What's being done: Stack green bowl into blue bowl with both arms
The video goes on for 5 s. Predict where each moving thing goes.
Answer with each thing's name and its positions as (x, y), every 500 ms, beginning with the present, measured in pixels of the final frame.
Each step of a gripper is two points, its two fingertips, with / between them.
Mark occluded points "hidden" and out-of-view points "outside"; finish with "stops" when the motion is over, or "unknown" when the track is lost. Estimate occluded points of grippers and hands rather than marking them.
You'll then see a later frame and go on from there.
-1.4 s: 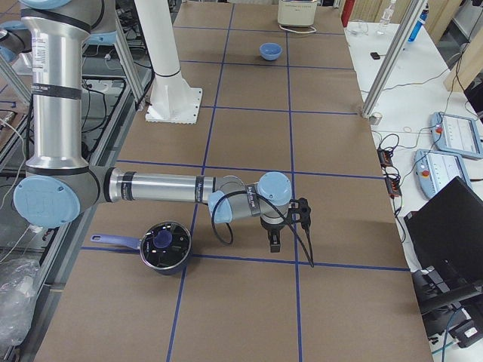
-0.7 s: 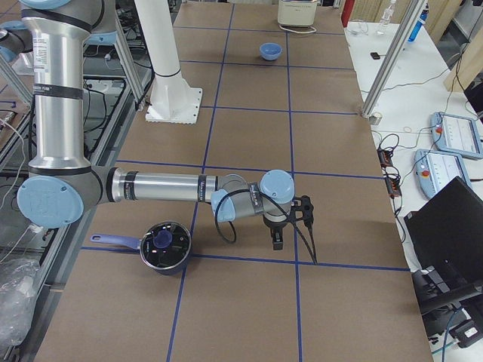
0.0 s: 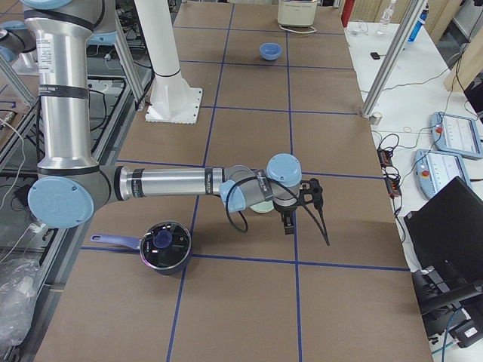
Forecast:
blue bowl: (270, 51) (270, 51) (270, 51) (270, 51) (270, 51) (270, 51) (270, 51) (270, 51) (272, 52) (275, 54) (273, 67)
robot's left gripper: outside outside (277, 9)/(275, 15) (276, 29)/(274, 36) (274, 42)/(271, 47) (272, 47)/(271, 48) (272, 47)/(271, 48) (272, 47)/(272, 49) (272, 48)/(271, 48) (270, 48)/(270, 49) (276, 57)/(276, 58)
robot's right gripper: (282, 207)/(285, 231) (296, 189)/(304, 210) (297, 185)/(306, 205) stops

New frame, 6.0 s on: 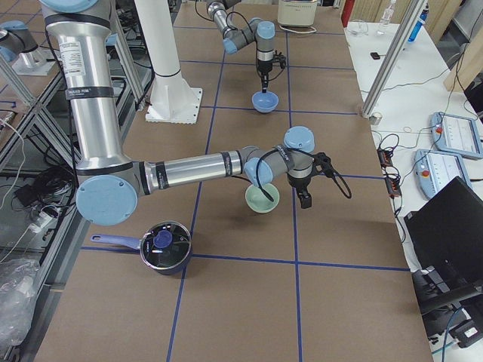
green bowl: (262, 198) (262, 198) (262, 198) (262, 198) (262, 198) (262, 198) (262, 198) (262, 197) (264, 195) (266, 192) (273, 166)
robot's left gripper: (261, 94)/(261, 94) (260, 95)/(260, 96) (261, 93)/(261, 95) (271, 66)/(273, 72) (281, 26)/(280, 32) outside outside stops
robot's right gripper: (295, 186)/(304, 206) (295, 186)/(304, 206) (295, 186)/(304, 206) (292, 189)/(300, 209) (287, 194)/(295, 214) (279, 197)/(287, 217) (270, 194)/(278, 213) (267, 203)/(273, 216) (268, 209)/(270, 215) (269, 209)/(269, 210) (277, 190)/(277, 191)

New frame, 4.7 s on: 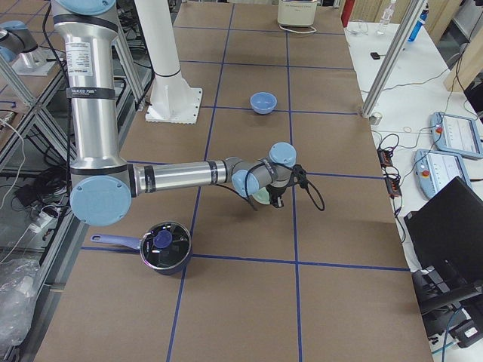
green bowl: (266, 191) (280, 142) (287, 106) (278, 103) (270, 101) (265, 99) stops
robot's right gripper: (270, 204)/(271, 205) (285, 167)/(285, 168) (284, 114)/(284, 115) (268, 93)/(268, 94) (262, 101)/(262, 102) (264, 107)/(264, 107) (263, 107)/(263, 108) (262, 107)/(262, 108) (262, 108)/(262, 108) (262, 106)/(262, 109) (273, 97)/(272, 111)

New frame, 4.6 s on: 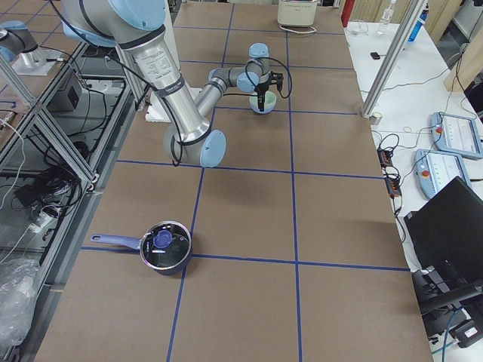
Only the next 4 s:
robot's right gripper: (262, 103)/(262, 110) (279, 99)/(279, 113) (309, 129)/(312, 145) (309, 179)/(316, 199) (283, 223)/(287, 248) (268, 234)/(269, 261) stops

